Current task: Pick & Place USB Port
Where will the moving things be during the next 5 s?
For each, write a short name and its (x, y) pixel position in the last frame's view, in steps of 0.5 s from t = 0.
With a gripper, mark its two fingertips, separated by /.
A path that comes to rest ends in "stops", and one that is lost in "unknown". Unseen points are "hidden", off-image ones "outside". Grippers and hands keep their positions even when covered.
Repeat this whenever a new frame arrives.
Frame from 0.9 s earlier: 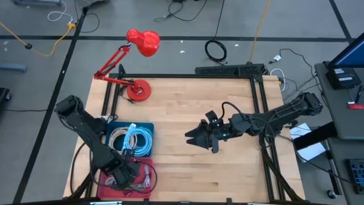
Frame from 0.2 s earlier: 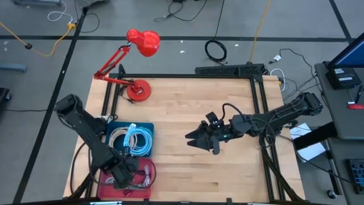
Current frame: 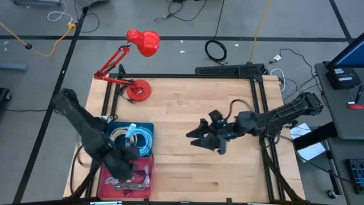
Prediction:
robot's left gripper: (135, 160)/(135, 165) (123, 90)/(124, 92) (116, 96)/(116, 96) (120, 111)/(120, 111) (121, 108)/(121, 108) (130, 116)/(130, 116) (131, 117)/(131, 117) (129, 119)/(129, 119) stops
robot's right gripper: (190, 142)/(186, 136) (215, 104)/(211, 98) (237, 93)/(237, 92) (245, 103)/(245, 103) (246, 104)/(246, 104) (237, 109)/(237, 109) (229, 118)/(229, 118) stops

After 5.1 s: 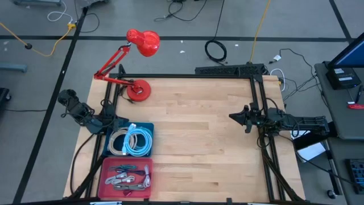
robot's left gripper: (129, 120)/(129, 120) (129, 120)/(129, 120) (129, 119)/(130, 119) (134, 126)/(133, 127) (137, 136)/(136, 137) (136, 139)/(135, 140) stops

